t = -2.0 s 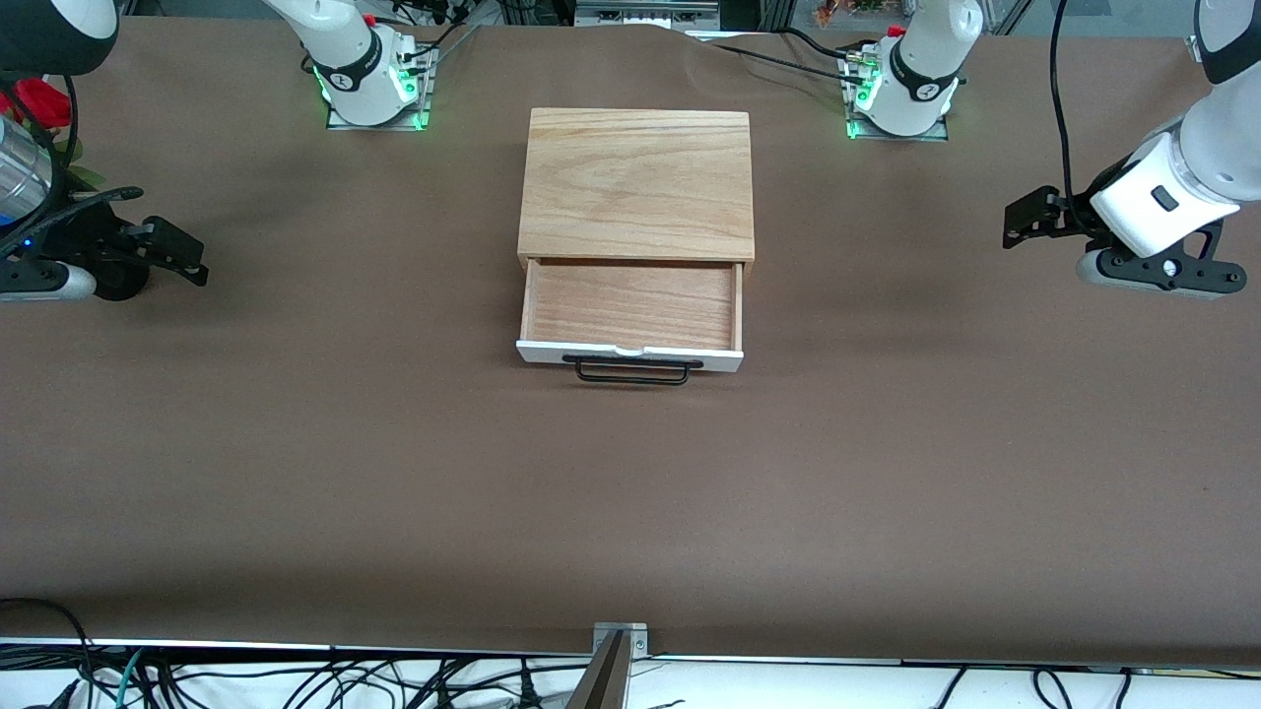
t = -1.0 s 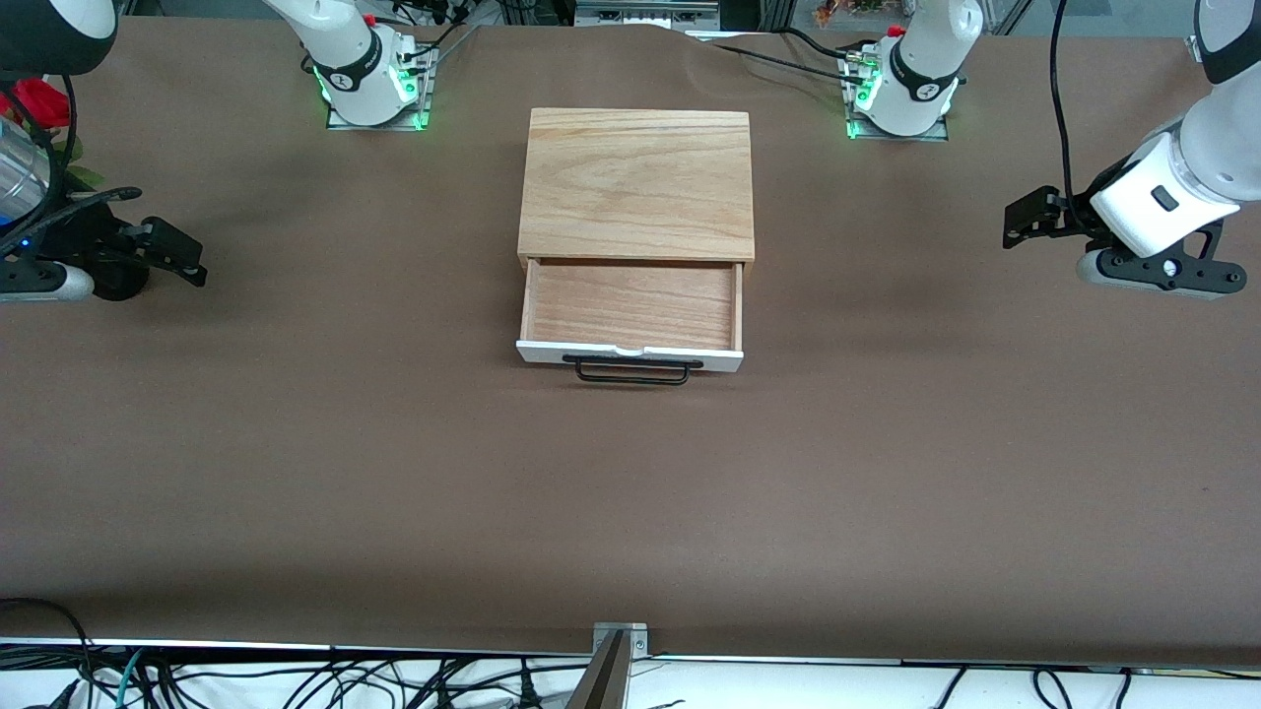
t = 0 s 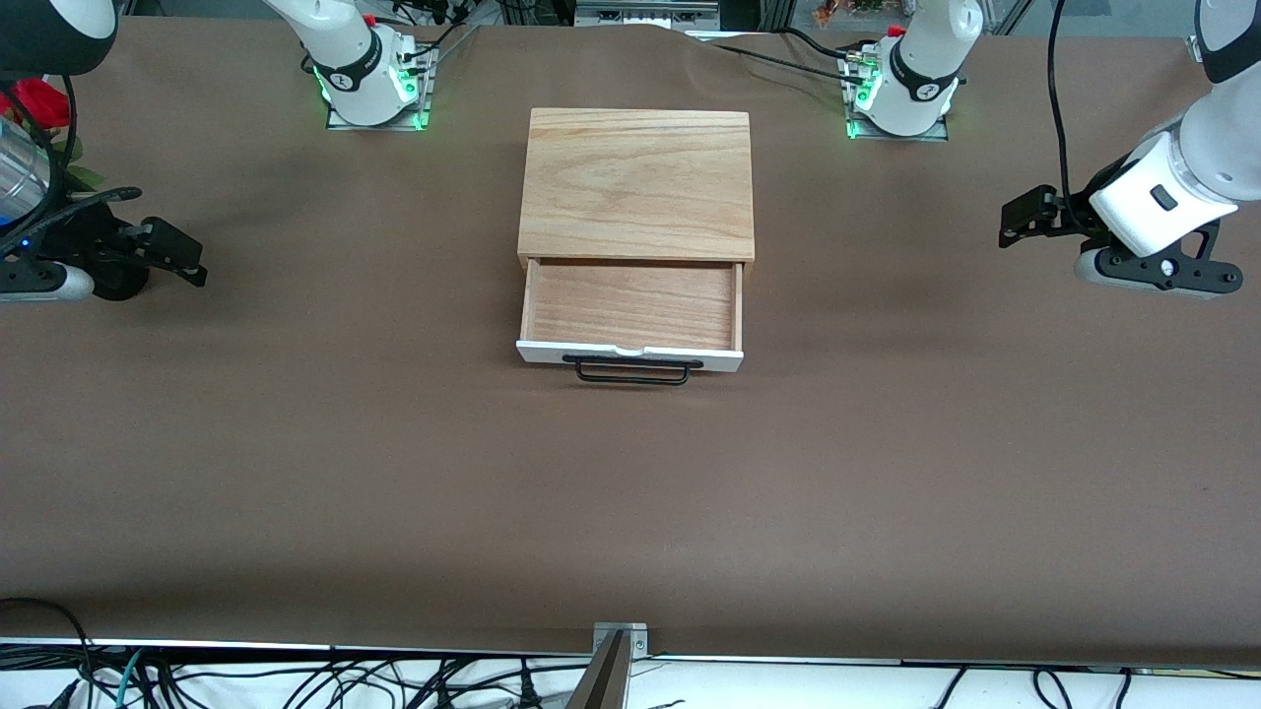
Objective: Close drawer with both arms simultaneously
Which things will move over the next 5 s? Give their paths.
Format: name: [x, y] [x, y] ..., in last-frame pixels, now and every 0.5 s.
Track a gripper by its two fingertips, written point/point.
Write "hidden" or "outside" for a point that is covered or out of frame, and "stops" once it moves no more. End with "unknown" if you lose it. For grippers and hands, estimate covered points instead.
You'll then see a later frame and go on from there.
white-front wooden drawer: [630, 309] [630, 309] [630, 309] [630, 309] [630, 309] [630, 309] [630, 309] [630, 309] [630, 309] [631, 299] [632, 284]
robot's left gripper: [1003, 239]/[1078, 250] [994, 237]/[1066, 250] [981, 236]/[1051, 250] [914, 267]/[976, 285] [809, 332]/[860, 348] [719, 392]/[765, 401] [677, 391]/[719, 398] [664, 377]/[704, 388] [662, 359]/[702, 371] stops
robot's right gripper: [123, 281]/[200, 280] [123, 281]/[200, 280] [127, 282]/[203, 281] [232, 339]/[300, 330] [365, 376]/[419, 367] [428, 399]/[479, 388] [502, 390]/[548, 378] [530, 375]/[575, 362] [533, 372]/[578, 359] stops

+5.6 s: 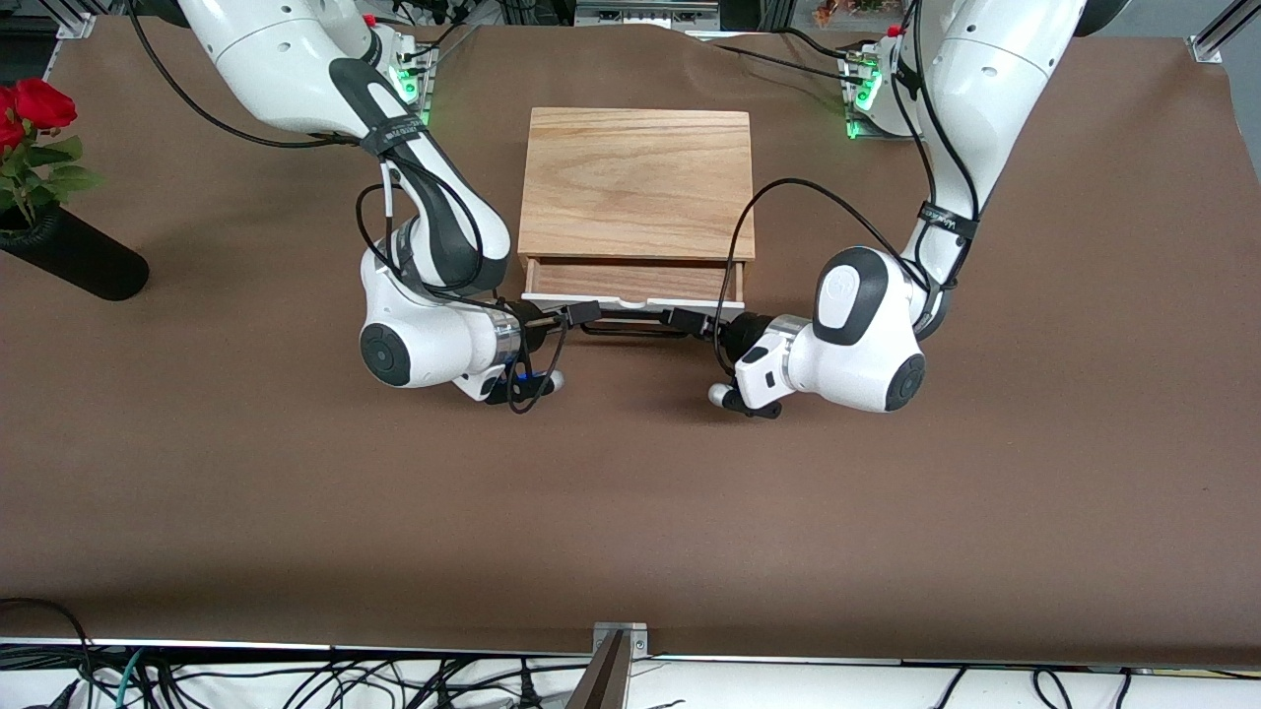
white-front wooden drawer: [633, 266] [633, 250] [634, 234] stops
robot's left gripper: [664, 317]/[702, 330] [670, 285]/[708, 296] [673, 272]/[713, 278] [695, 288]/[734, 292] [733, 316]/[776, 325] [787, 334]/[838, 347] [870, 335]/[935, 351] [976, 292]/[1052, 301] [1008, 262]/[1086, 265] [1009, 240]/[1088, 240] [1003, 234]/[1082, 235]
robot's right gripper: [550, 322]/[595, 311] [552, 291]/[597, 278] [553, 280]/[598, 270] [552, 280]/[598, 271] [555, 281]/[601, 272] [545, 300]/[592, 292] [504, 336]/[552, 330] [441, 379]/[490, 374] [323, 439]/[378, 414] [168, 409]/[246, 382] [135, 315]/[216, 305]

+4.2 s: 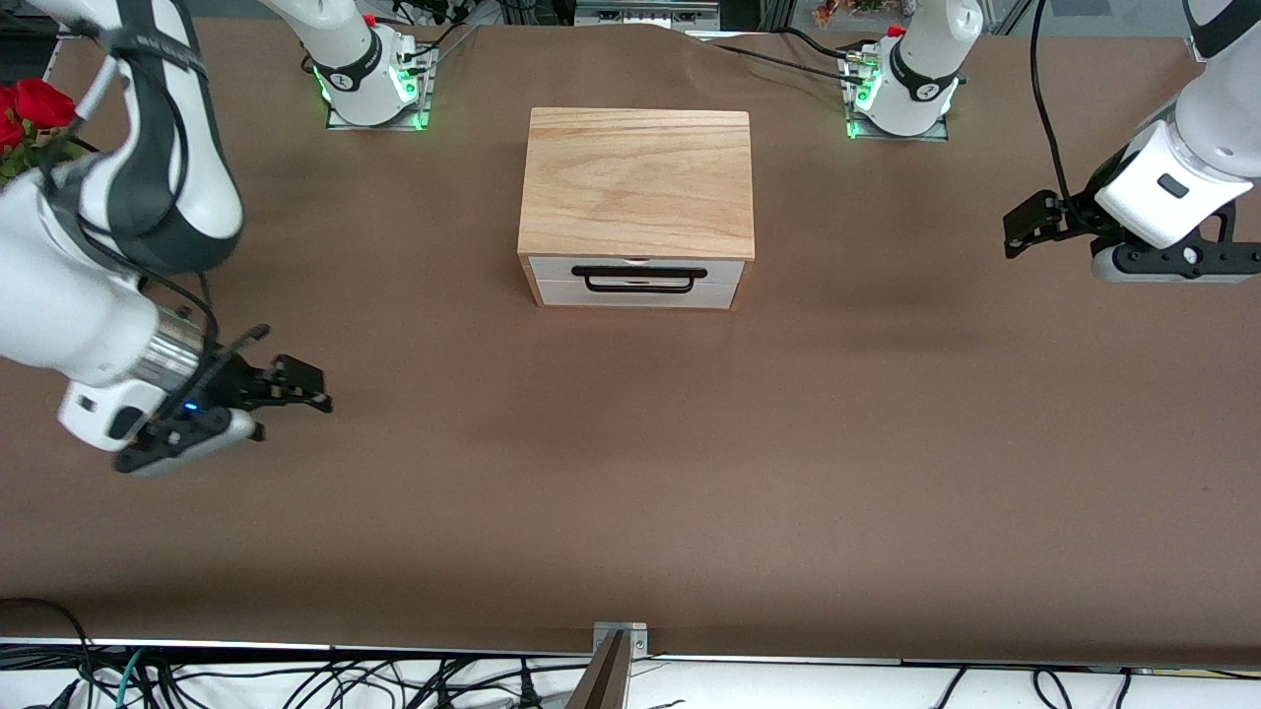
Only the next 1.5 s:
robot's right gripper: [259, 432]/[322, 406] [130, 363]/[212, 339] [136, 307]/[215, 301] [119, 297]/[197, 294]

